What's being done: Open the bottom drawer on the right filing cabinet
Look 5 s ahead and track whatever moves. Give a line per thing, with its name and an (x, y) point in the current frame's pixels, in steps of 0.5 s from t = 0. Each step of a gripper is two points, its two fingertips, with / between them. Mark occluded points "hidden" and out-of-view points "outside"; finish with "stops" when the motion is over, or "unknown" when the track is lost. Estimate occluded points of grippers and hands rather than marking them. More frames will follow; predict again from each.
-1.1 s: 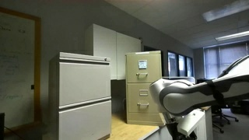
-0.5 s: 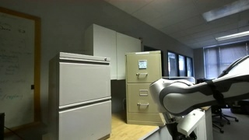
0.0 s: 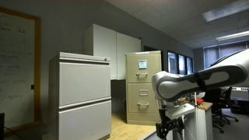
gripper: (181, 138)/outside (163, 116)/(150, 114) (148, 107)/(138, 101) (140, 102)/(134, 95) (144, 103)/(140, 96) (148, 109)/(144, 103) (148, 111)/(143, 105) (147, 109)/(143, 105) (145, 107)/(143, 105) stops

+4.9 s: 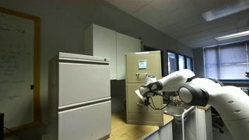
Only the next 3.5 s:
beige filing cabinet drawer: (144, 98) (144, 98) (144, 99) (144, 103) (144, 108) (143, 112) (143, 114) (143, 116)
gripper: (144, 107)/(143, 105) (144, 107)/(143, 105) (144, 108)/(142, 105) (144, 111)/(142, 108) (143, 117)/(141, 114) (144, 127)/(140, 122) (160, 135)/(146, 126) (177, 137)/(157, 132)

